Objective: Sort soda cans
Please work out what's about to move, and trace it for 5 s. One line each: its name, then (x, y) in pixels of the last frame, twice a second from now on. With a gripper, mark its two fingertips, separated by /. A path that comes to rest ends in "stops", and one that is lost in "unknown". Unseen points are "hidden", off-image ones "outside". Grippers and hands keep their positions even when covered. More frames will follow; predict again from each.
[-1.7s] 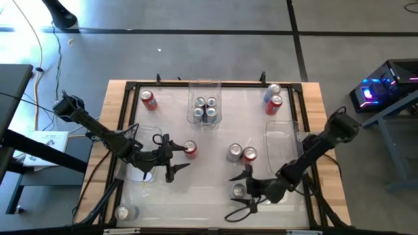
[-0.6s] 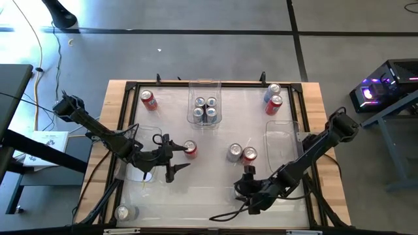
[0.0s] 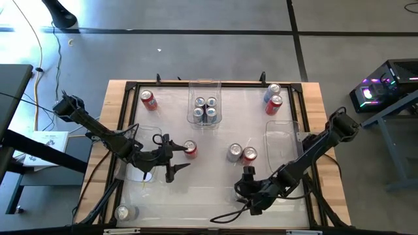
silver soda can: (238, 191) (238, 191) (238, 191) (238, 191) (244, 189) (260, 180) (278, 169) (285, 166) (289, 166) (292, 166) (295, 166)
robot's right gripper: (238, 201)/(236, 186) (242, 200)/(239, 184) (242, 200)/(239, 183) (242, 199)/(239, 184) (240, 194)/(240, 180) (265, 176)/(269, 162) (276, 159)/(284, 149) (288, 160)/(297, 152) (290, 165)/(299, 156) (294, 168)/(304, 159) (293, 169)/(304, 161)

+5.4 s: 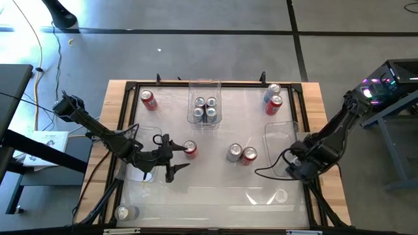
robot's right gripper: (294, 169)/(306, 160) (293, 161)/(306, 153) (273, 149)/(283, 140) (258, 132)/(266, 125) (259, 132)/(263, 129) (258, 123)/(262, 120) (260, 94)/(268, 90) (265, 90)/(277, 86) (267, 90)/(279, 85) (271, 89)/(283, 86) (269, 92)/(281, 88)

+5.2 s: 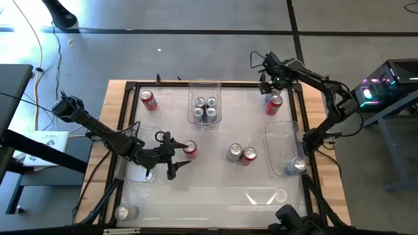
silver and blue soda can: (272, 93) (270, 87) (268, 82) (271, 99) (281, 133) (285, 141) (289, 149) (290, 150) stops
robot's right gripper: (269, 92)/(280, 88) (270, 91)/(280, 88) (268, 79)/(278, 76) (271, 104)/(279, 99) (282, 130)/(291, 124) (287, 143)/(296, 135) (291, 148)/(300, 139) (291, 151)/(299, 142) (291, 154)/(301, 144) (289, 151)/(299, 141) (252, 143)/(258, 130)

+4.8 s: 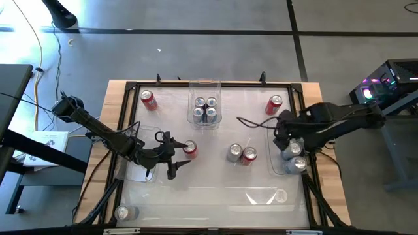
silver soda can: (234, 153) (234, 153) (236, 151) (238, 149) (240, 147) hidden hidden hidden (280, 161) (280, 164) (280, 165)
robot's right gripper: (277, 141)/(287, 131) (235, 158)/(235, 142) (232, 155)/(233, 140) (233, 158)/(234, 145) (231, 150)/(232, 137) (267, 151)/(272, 139) (278, 152)/(283, 141) (280, 156)/(286, 145) (280, 161)/(285, 150) (281, 164)/(286, 153) (280, 169)/(285, 158)

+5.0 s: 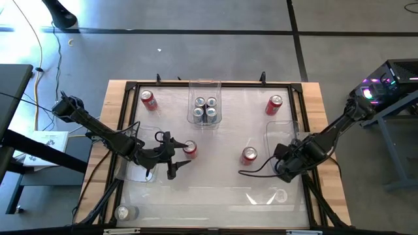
robot's left gripper: (189, 147)/(191, 161) (189, 147)/(191, 161) (189, 147)/(191, 161) (189, 147)/(191, 161) (188, 183)/(179, 198) (165, 190)/(160, 205) (134, 204)/(138, 219) (117, 207)/(121, 224) (121, 201)/(122, 219) (124, 202)/(125, 218) (125, 202)/(126, 219)
robot's right gripper: (280, 169)/(285, 158) (279, 169)/(286, 157) (281, 167)/(288, 154) (265, 157)/(271, 143) (227, 176)/(228, 157) (216, 183)/(217, 165) stops

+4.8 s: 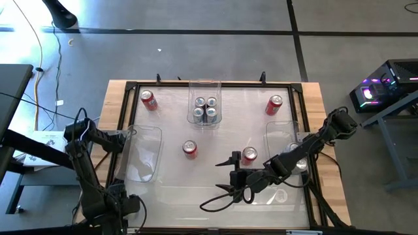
robot's left gripper: (125, 202)/(126, 219) (128, 203)/(128, 218) (156, 197)/(155, 212) (192, 173)/(191, 187) (202, 170)/(201, 184) (205, 172)/(205, 188) (207, 172)/(205, 189) (193, 164)/(194, 183) (176, 160)/(181, 177) stops
robot's right gripper: (216, 185)/(215, 166) (216, 186)/(216, 167) (219, 187)/(219, 169) (227, 191)/(227, 172) (232, 193)/(234, 174) (232, 192)/(234, 174) (229, 190)/(230, 172) (207, 191)/(206, 173) (202, 188)/(202, 172) stops

